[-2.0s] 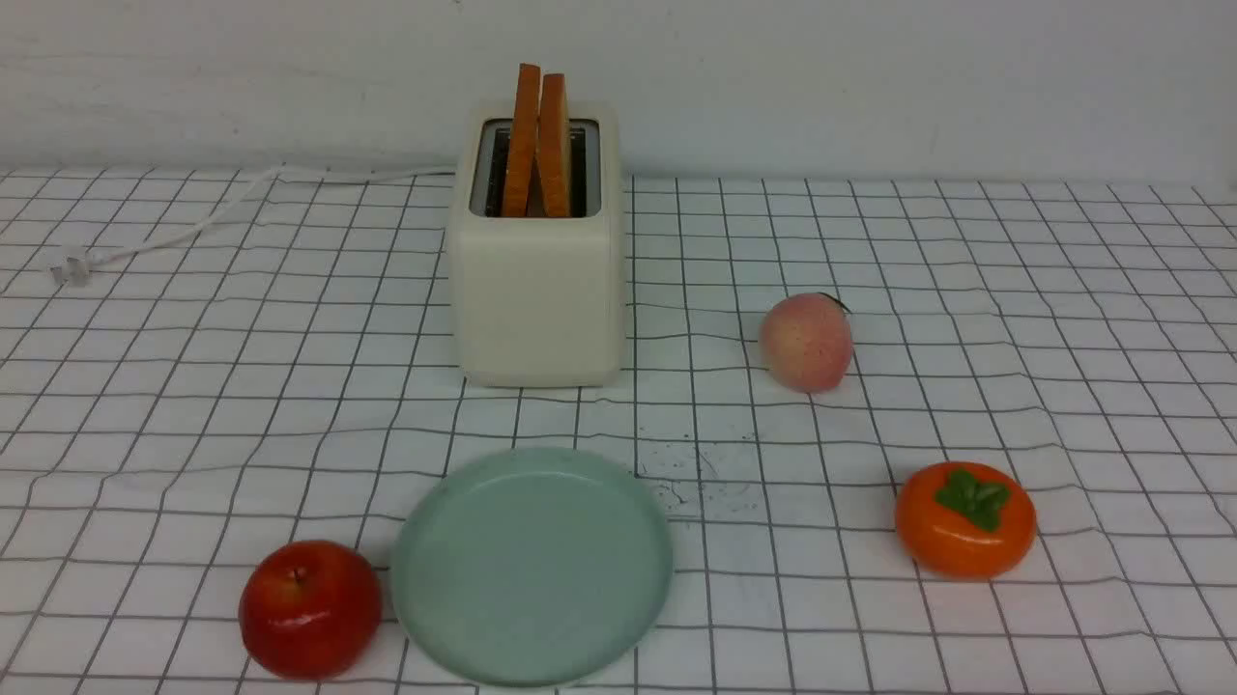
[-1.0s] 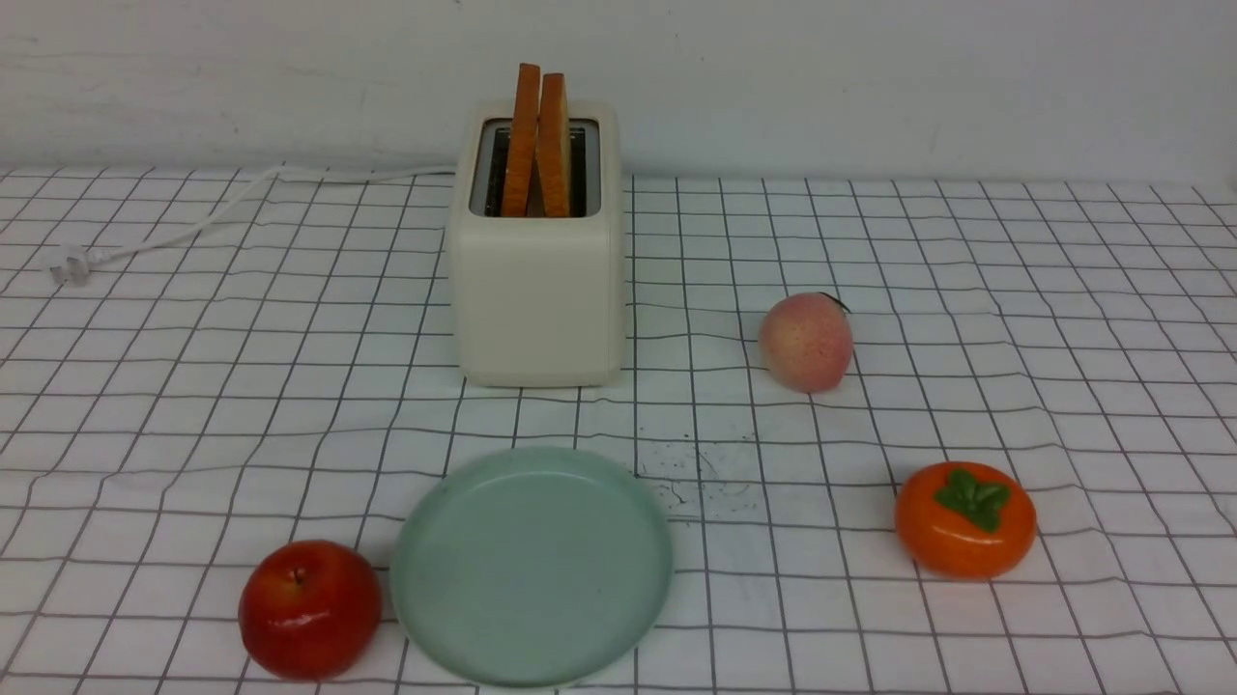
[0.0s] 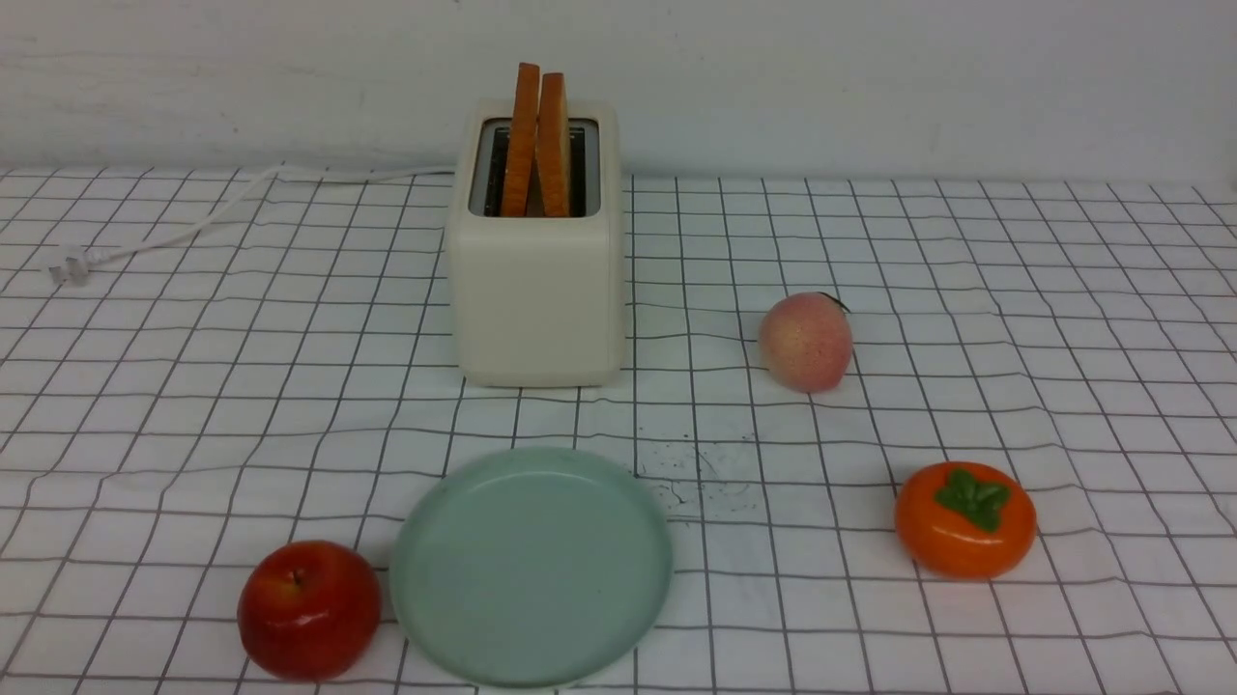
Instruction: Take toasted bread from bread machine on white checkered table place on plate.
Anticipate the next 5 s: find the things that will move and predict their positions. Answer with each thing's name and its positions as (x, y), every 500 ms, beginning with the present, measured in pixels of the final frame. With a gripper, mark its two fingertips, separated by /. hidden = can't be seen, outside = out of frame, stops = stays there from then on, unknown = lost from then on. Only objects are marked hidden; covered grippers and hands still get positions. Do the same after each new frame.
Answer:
robot's left gripper: outside outside (234, 266)/(234, 266) (455, 205)/(467, 207) (480, 170)/(540, 185) (469, 136)/(523, 148) (481, 144)/(533, 155) (475, 114)/(529, 124) (494, 116)/(547, 125) (505, 145)/(550, 155) (516, 133)/(553, 142)

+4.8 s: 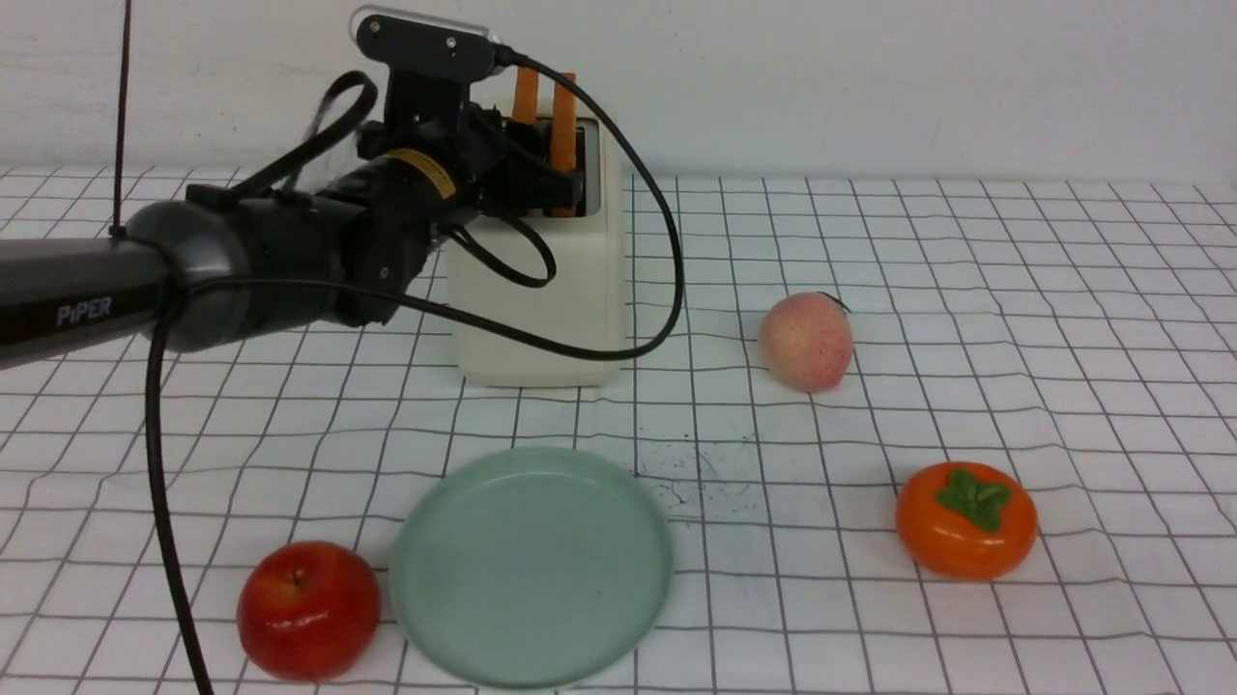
slice of toast: (520, 151) (520, 149) (508, 50) (414, 4) (492, 245) (570, 486) (576, 539) (565, 545) (539, 607) (524, 636) (522, 639)
pale green plate: (532, 566) (532, 566) (532, 566) (532, 566) (523, 581) (514, 595) (513, 609) (514, 623) (523, 629) stops
red apple: (309, 610) (309, 610) (309, 610) (309, 610) (300, 614) (292, 617) (285, 620) stops
robot's left gripper: (509, 126)/(554, 137) (527, 128)/(542, 132) outside outside (520, 451)/(537, 450) (558, 464)/(573, 462) (538, 449)/(569, 445) (547, 430)/(560, 430) (497, 530)/(521, 529) (398, 430)/(500, 442) (181, 282)/(181, 282)
robot's right gripper: outside outside outside outside outside outside outside outside outside outside (1011, 433)/(1017, 430)

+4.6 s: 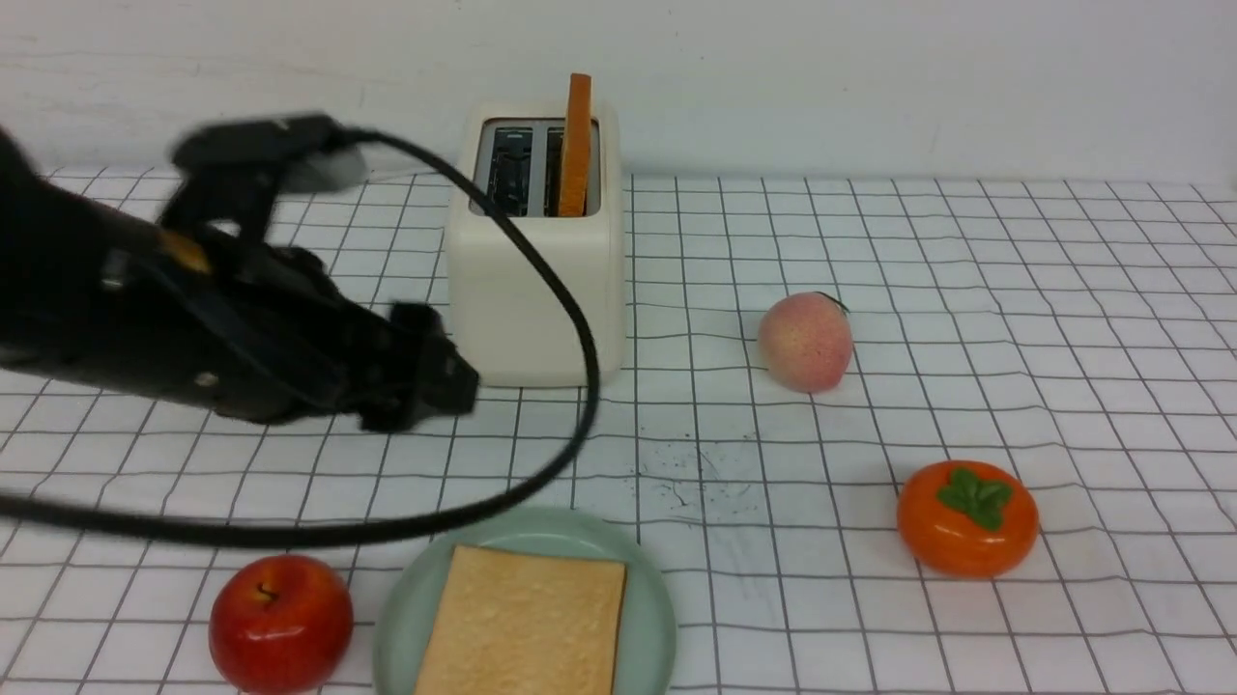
slice of toast: (574, 154) (574, 154) (574, 154) (571, 154) (556, 154) (555, 154) (564, 154) (565, 150) (646, 169) (670, 263) (576, 461)
robot's left gripper: (374, 387)/(470, 396) (115, 309)/(115, 309) outside outside outside outside outside outside outside (37, 543)/(37, 543) (36, 539)/(36, 539)
robot's right gripper: outside (950, 405)/(956, 403) (634, 272)/(642, 269) (558, 95)/(622, 92) (550, 123)/(612, 130) (536, 127)/(599, 133) (529, 144)/(582, 141) (554, 136)/(569, 135) outside (770, 217)/(789, 209) (544, 528)/(558, 524)

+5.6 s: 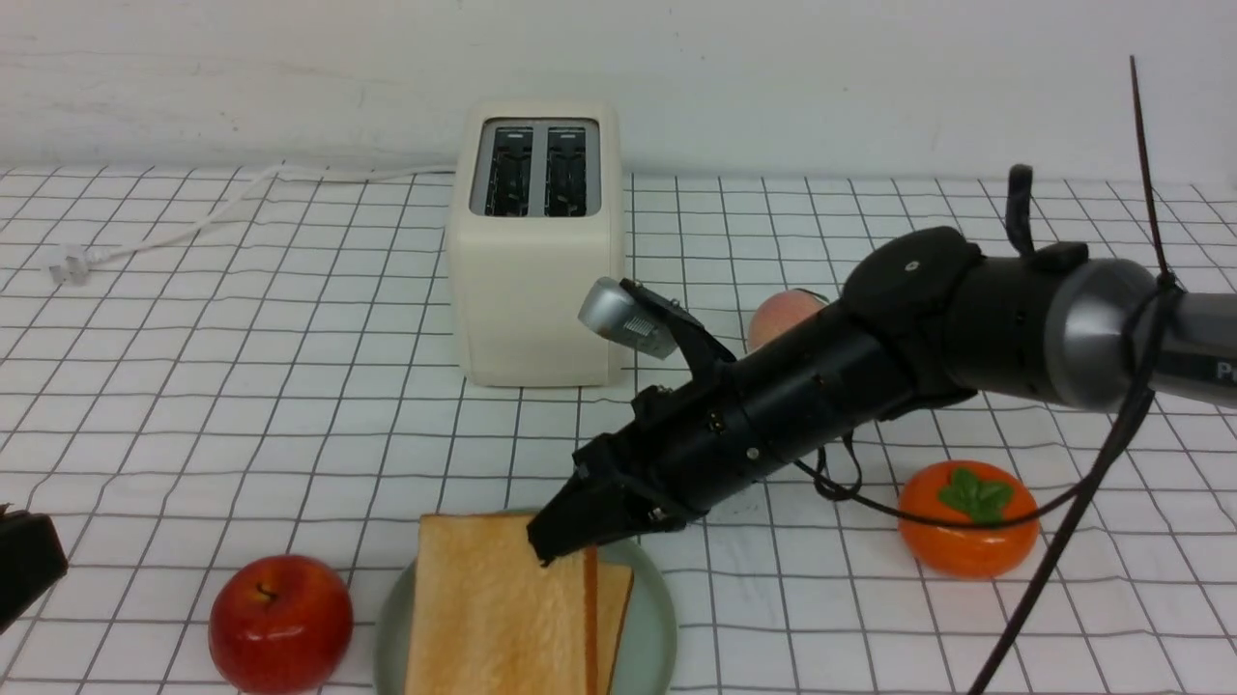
slice of toast: (504, 620) (530, 629) stops
robot's left gripper: (36, 539)/(37, 540) (32, 531)/(34, 531) (7, 497)/(10, 498) outside/(0, 611) outside outside outside outside outside outside outside
robot's right gripper: (533, 541)/(546, 541) (600, 469)/(649, 460) (950, 362)/(952, 361) (1222, 647)/(1224, 646) (1192, 659)/(1196, 657) outside outside stops

